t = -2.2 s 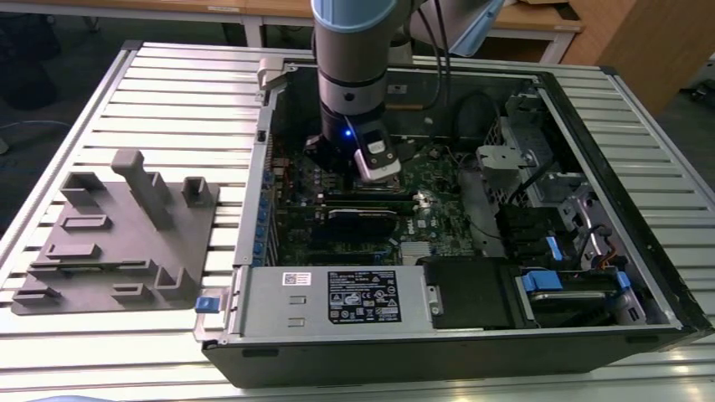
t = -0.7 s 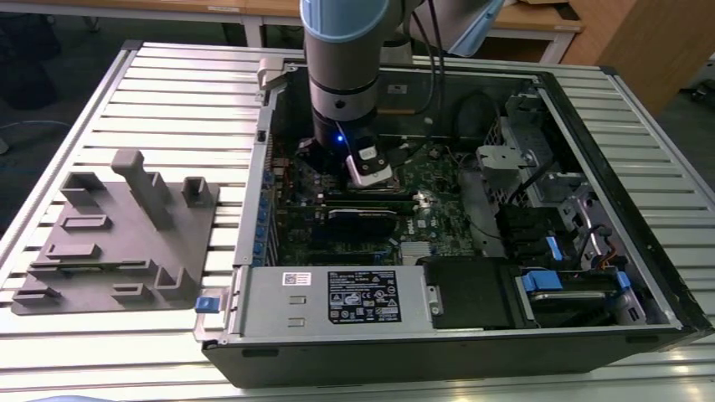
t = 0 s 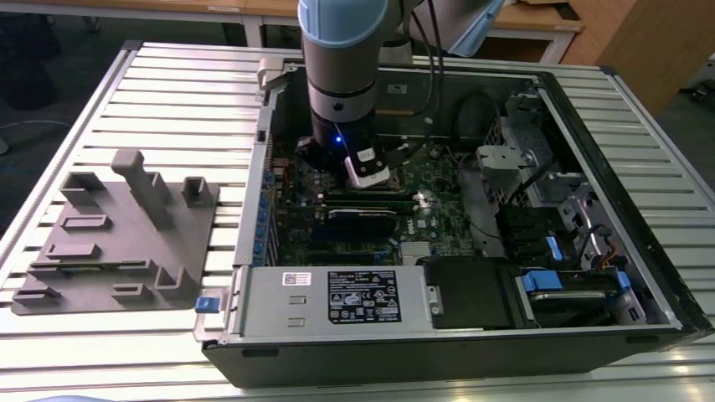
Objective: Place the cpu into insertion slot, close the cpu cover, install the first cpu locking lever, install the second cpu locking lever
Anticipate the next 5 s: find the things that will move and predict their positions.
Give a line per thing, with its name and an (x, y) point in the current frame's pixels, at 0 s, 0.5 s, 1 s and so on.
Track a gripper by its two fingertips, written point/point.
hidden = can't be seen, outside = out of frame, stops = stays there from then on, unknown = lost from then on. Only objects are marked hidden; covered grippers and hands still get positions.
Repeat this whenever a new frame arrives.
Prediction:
gripper: (342, 183)/(342, 183) (342, 182)/(342, 182) (343, 177)/(342, 176) (343, 171)/(343, 171) (344, 166)/(343, 166) (344, 163)/(344, 163) (344, 163)/(344, 163) (347, 163)/(347, 163) (355, 163)/(355, 163) (362, 163)/(362, 163) (368, 164)/(367, 164)

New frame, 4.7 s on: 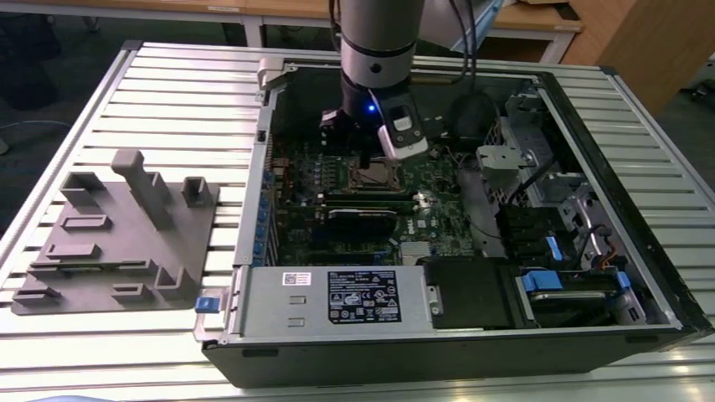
gripper: (365, 163)/(365, 163) (369, 165)/(368, 165) (369, 169)/(369, 169) (368, 172)/(368, 172) (365, 176)/(364, 176) (359, 180)/(359, 180) (357, 182)/(357, 182) (357, 184)/(357, 184) (356, 188)/(356, 188) stops

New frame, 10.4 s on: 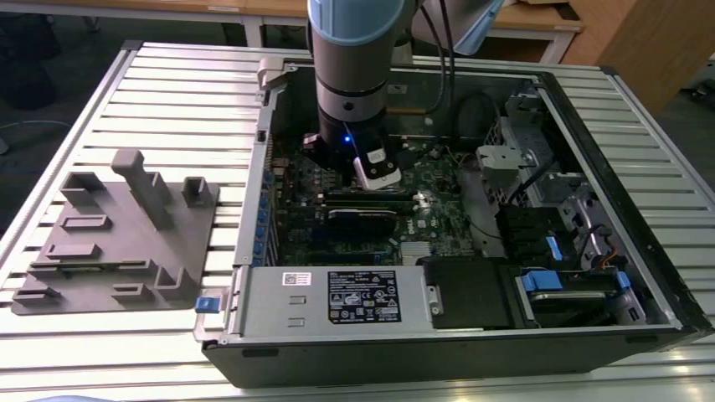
gripper: (348, 180)/(348, 180) (348, 180)/(348, 180) (348, 180)/(348, 180) (349, 178)/(348, 178) (349, 173)/(349, 173) (350, 172)/(350, 172) (357, 172)/(356, 172) (364, 171)/(363, 171) (370, 167)/(370, 167) (374, 165)/(374, 165) (377, 166)/(377, 166)

